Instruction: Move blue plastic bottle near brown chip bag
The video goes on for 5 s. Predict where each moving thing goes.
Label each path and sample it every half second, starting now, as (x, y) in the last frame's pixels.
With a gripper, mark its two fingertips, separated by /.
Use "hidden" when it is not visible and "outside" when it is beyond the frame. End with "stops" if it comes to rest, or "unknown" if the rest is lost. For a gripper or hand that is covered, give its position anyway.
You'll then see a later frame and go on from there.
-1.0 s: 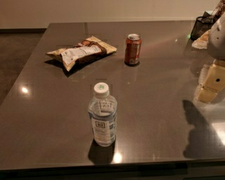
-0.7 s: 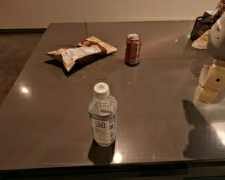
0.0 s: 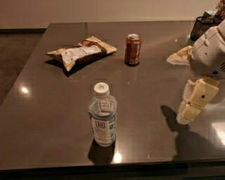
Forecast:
blue plastic water bottle: (103, 116) (103, 116) (103, 116) (103, 116) (103, 116) (103, 116) (100, 104) (96, 86) (94, 80) (93, 69) (90, 55)
robot gripper: (181, 121)/(167, 60) (167, 132)/(150, 70) (150, 139)/(135, 74) (133, 144)/(121, 76) (116, 149)/(107, 78) (104, 132)/(102, 88) (96, 113)/(97, 82) (91, 93)/(92, 68) (89, 87)/(90, 63) (88, 76)/(90, 53) (84, 61)/(86, 41)

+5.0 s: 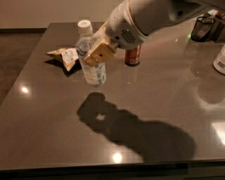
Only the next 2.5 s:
blue plastic water bottle: (90, 55) (90, 47) (90, 45) (89, 48) (88, 51) (86, 52)
robot gripper: (84, 61)/(86, 41) (84, 50)/(86, 34) (83, 47)/(86, 33) (83, 50)/(86, 36) (81, 52)/(84, 39) (79, 54)/(83, 41)

